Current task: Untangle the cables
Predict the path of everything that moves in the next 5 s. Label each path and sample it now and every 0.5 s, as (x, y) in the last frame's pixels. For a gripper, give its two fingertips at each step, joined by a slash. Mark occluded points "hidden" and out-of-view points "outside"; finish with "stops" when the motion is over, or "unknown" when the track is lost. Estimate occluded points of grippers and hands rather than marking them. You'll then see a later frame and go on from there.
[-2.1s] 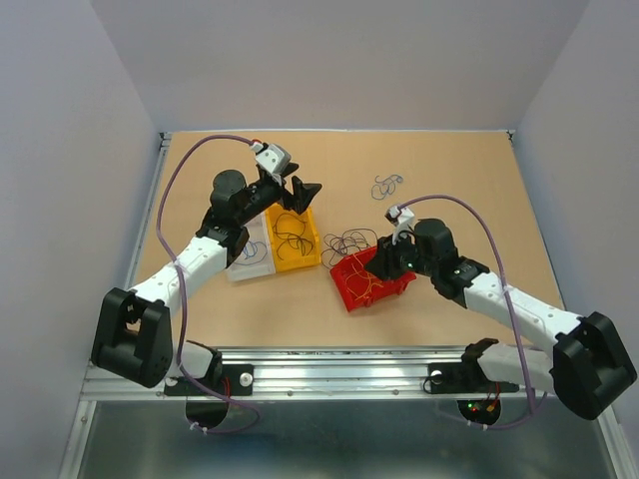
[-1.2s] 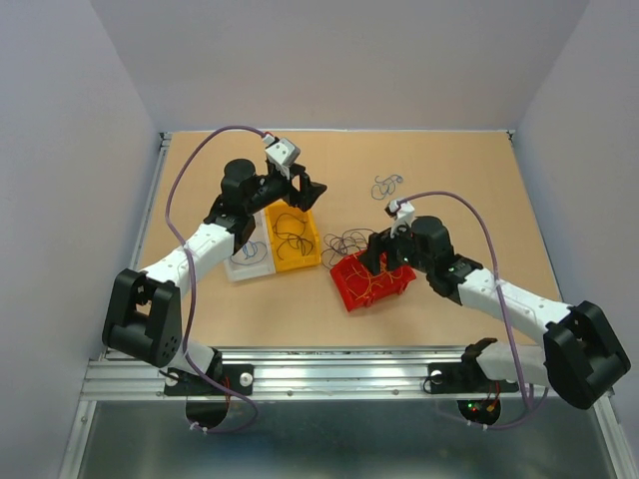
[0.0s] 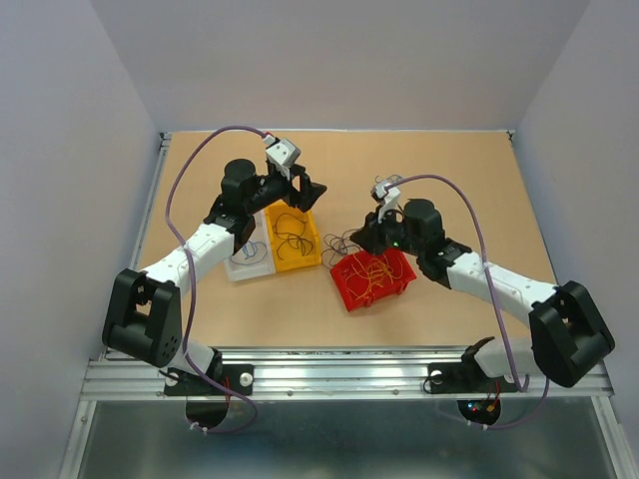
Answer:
robot's left gripper: (306, 169)/(326, 187) (306, 169)/(326, 187) (306, 169)/(326, 187) (306, 169)/(326, 187) (306, 169)/(326, 187) (306, 169)/(326, 187) (316, 171)/(336, 191) (327, 176)/(345, 196) (341, 194)/(357, 214) (345, 222)/(358, 246) (333, 245)/(335, 248)
robot's right gripper: (348, 238)/(350, 236) (348, 251)/(360, 243) (353, 242)/(354, 241) (353, 243)/(367, 235) (364, 244)/(376, 239) (368, 236)/(368, 236) (364, 257)/(364, 257) (365, 276)/(365, 276) (370, 261)/(394, 251) (370, 263)/(397, 253) (374, 256)/(402, 246)

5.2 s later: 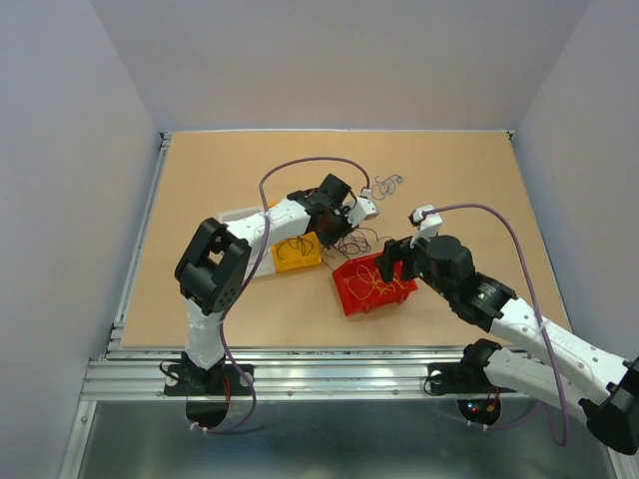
dark cable: (351, 244) (328, 214) (302, 178) (288, 152) (288, 163) (287, 191) (289, 210) (292, 224) (294, 233) stops
dark cable: (350, 242) (334, 222) (315, 200) (300, 212) (297, 263) (298, 280) stops
robot's left gripper: (336, 243)/(336, 243) (293, 173)/(293, 173) (258, 160)/(258, 160) (260, 102)/(260, 102) (282, 119)/(282, 119) (275, 137)/(275, 137) (285, 172)/(285, 172) (294, 211)/(294, 211) (300, 230)/(300, 231) (286, 208)/(300, 226) (301, 244)/(314, 274)
robot's right gripper: (374, 257)/(402, 247) (376, 256)/(404, 246) (370, 253)/(398, 242) (337, 240)/(362, 222) (301, 225)/(319, 201) (299, 231)/(316, 208) (326, 229)/(349, 211) (351, 229)/(378, 213) (357, 228)/(385, 213) (346, 241)/(372, 222) (350, 241)/(376, 220)

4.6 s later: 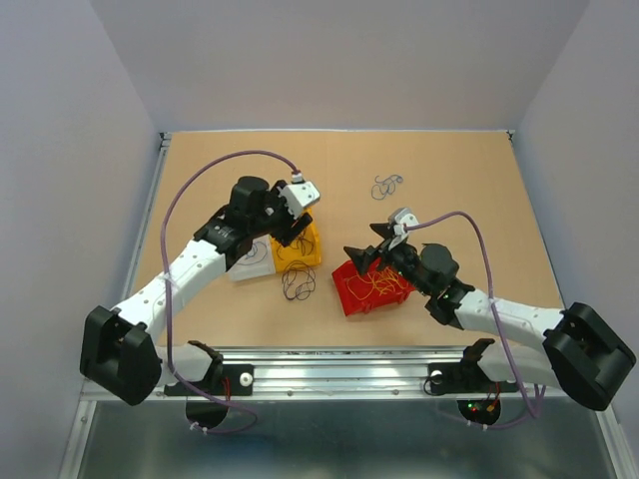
white bin: (247, 242) (247, 242) (247, 242) (247, 256) stops
dark cable: (298, 280) (298, 280) (296, 282) (299, 295) (301, 283) (290, 239) (289, 224) (296, 229) (294, 239) stops
blue cable: (248, 251) hidden hidden hidden hidden (252, 266) (252, 266) (252, 266) (252, 266) (252, 266) hidden
robot's left gripper: (292, 209)/(306, 229) (299, 250)/(311, 280) (297, 265)/(305, 290) (302, 291)/(302, 292) (304, 274)/(304, 274) (281, 218)/(281, 218) (281, 200)/(281, 200) (297, 208)/(297, 208) (280, 225)/(280, 225) (264, 204)/(280, 220) (299, 250)/(308, 269)
robot's right gripper: (344, 245)/(369, 225) (355, 236)/(382, 216) (388, 226)/(419, 216) (391, 226)/(423, 217) (389, 227)/(421, 217) (387, 228)/(418, 219) stops

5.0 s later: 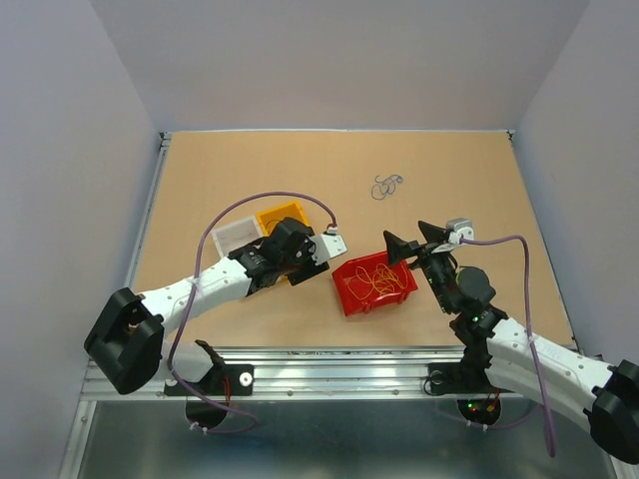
blue cable: (386, 187) (386, 187) (386, 187) (386, 187) (386, 187) (386, 187) (387, 186) (389, 181) (375, 173) (340, 196) (280, 240)
robot's left gripper: (299, 250)/(308, 269) (302, 257)/(310, 276) (310, 257)/(313, 264) (305, 246)/(305, 246) (293, 236)/(294, 237) (276, 206)/(297, 228) (259, 197)/(287, 220) (254, 195)/(284, 217) (257, 198)/(285, 220) (237, 193)/(272, 212) (146, 192)/(187, 185)
robot's right gripper: (385, 229)/(416, 221) (386, 229)/(418, 220) (388, 228)/(420, 220) (390, 227)/(422, 219) (389, 228)/(421, 221) (388, 196)/(420, 200) (372, 181)/(400, 184) (390, 188)/(390, 188) (374, 177)/(374, 177) (344, 195)/(344, 195) (280, 243)/(280, 243)

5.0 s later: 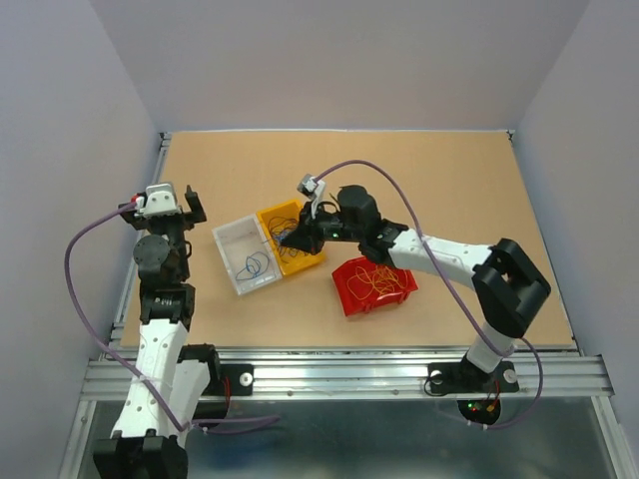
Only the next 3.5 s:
blue cable: (282, 239) (257, 248) (253, 257) stops
robot's left gripper: (146, 192)/(187, 185) (148, 190)/(188, 185) (156, 184)/(196, 184) (202, 185)/(236, 200) (226, 191)/(256, 214) (223, 192)/(254, 216) (195, 186)/(233, 199) (193, 186)/(231, 198)
robot's right gripper: (280, 243)/(280, 243) (250, 245)/(250, 245) (260, 246)/(273, 233) (338, 239)/(367, 228) (363, 243)/(397, 233) (380, 240)/(415, 233) (430, 235)/(464, 238) (435, 234)/(468, 239)

